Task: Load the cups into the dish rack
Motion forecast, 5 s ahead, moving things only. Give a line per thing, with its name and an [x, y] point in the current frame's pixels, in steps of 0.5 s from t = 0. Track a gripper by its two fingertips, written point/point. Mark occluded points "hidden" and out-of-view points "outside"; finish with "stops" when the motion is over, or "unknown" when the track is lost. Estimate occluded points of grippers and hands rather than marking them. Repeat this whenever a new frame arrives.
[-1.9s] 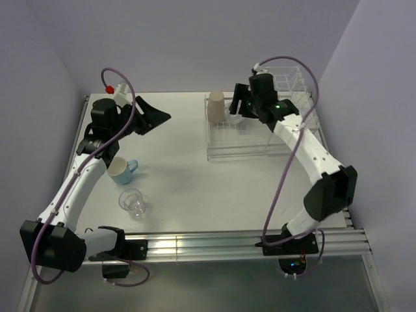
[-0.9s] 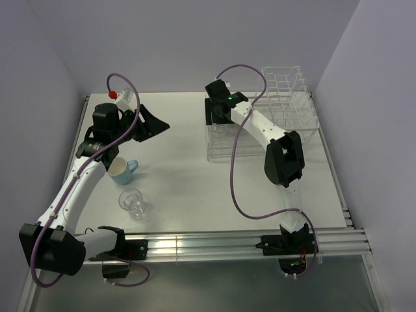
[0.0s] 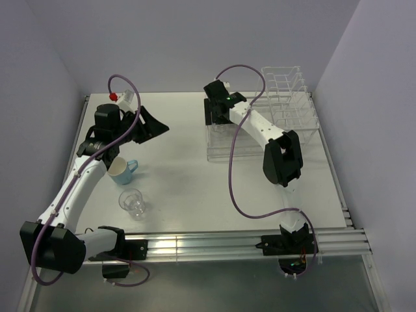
light blue mug: [122, 170] [122, 170] [122, 170] [122, 170] [122, 170] [126, 167] [138, 134] [167, 115] [186, 125] [192, 131] [197, 130]
robot's left gripper: [159, 132]/[168, 128] [156, 134]/[165, 129] [114, 141]/[124, 133] [98, 170]/[109, 160] [103, 175]/[111, 167] [112, 172]/[113, 172] [120, 128]/[120, 127] [162, 115]/[162, 115] [178, 124]/[178, 124] [182, 121]/[182, 121] [189, 120]/[189, 120]
robot's right gripper: [212, 124]/[230, 122] [211, 122]/[231, 120] [218, 106]/[241, 107] [222, 120]/[246, 120] [222, 123]/[245, 123] [222, 123]/[245, 122] [223, 122]/[246, 122] [220, 121]/[238, 115] [211, 123]/[224, 121] [211, 123]/[212, 128] [209, 120]/[206, 129]

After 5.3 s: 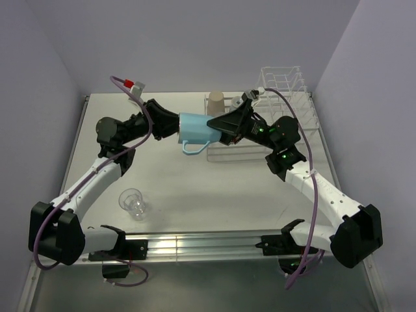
light blue mug: [199, 130] [201, 130] [200, 131] [201, 131] [208, 126] [229, 115] [242, 121] [245, 123] [246, 127] stops
robot's left gripper: [191, 120]/[191, 120] [192, 120]/[192, 121] [193, 120]/[193, 121] [191, 115]/[193, 119] [173, 102]/[179, 104] [145, 101]/[153, 96] [139, 110]/[149, 105] [141, 116]/[151, 112] stops
robot's right gripper: [207, 122]/[203, 131] [203, 128]/[201, 135] [203, 128]/[202, 135] [202, 128]/[204, 136] [207, 127]/[216, 134] [228, 109]/[248, 114] [233, 123]/[253, 123] [236, 121]/[256, 121] [238, 127]/[257, 126] stops

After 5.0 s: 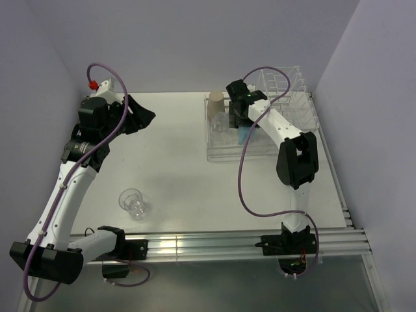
clear footed glass: [133, 203] [133, 203] [133, 203] [133, 203] [133, 203] [133, 203] [135, 198] [152, 170] [199, 133] [210, 134] [213, 134]
robot's left gripper: [143, 117]/[154, 113] [143, 117]/[154, 113] [126, 131]/[139, 126] [111, 180]/[122, 171] [113, 206]/[121, 198] [118, 210]/[123, 203] [126, 209]/[127, 207] [145, 169]/[145, 169] [193, 136]/[193, 136] [208, 134]/[208, 134] [212, 136]/[212, 136]
robot's right gripper: [239, 127]/[259, 127] [239, 126]/[260, 126] [234, 120]/[256, 120] [231, 110]/[257, 110] [227, 120]/[253, 119] [228, 120]/[253, 119] [228, 121]/[253, 121] [229, 122]/[254, 122] [226, 132]/[245, 128] [216, 136]/[228, 127] [214, 138]/[219, 130]

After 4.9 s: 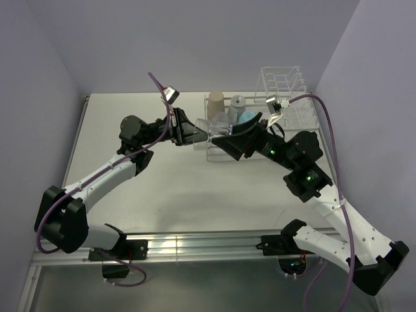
clear footed glass: [213, 134] [214, 135] [220, 129] [233, 112] [231, 133] [226, 132] [225, 133] stops
robot's left gripper: [212, 136]/[212, 136] [214, 136]/[212, 136] [202, 125]/[202, 123] [157, 110]/[162, 106] [142, 128]/[150, 125] [143, 137]/[151, 134] stops
robot's right gripper: [213, 138]/[219, 130] [214, 140]/[220, 131] [219, 136]/[227, 130] [224, 112]/[241, 113] [224, 133]/[242, 133] [218, 128]/[236, 128] [220, 133]/[237, 133] stops

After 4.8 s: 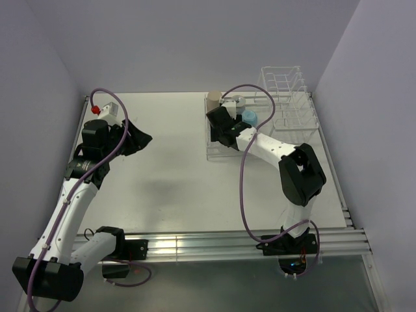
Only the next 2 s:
robot's right gripper: [219, 135]/[235, 135] [219, 135]/[235, 135] [218, 136]/[239, 136] [221, 125]/[245, 126] [242, 119]/[267, 123]

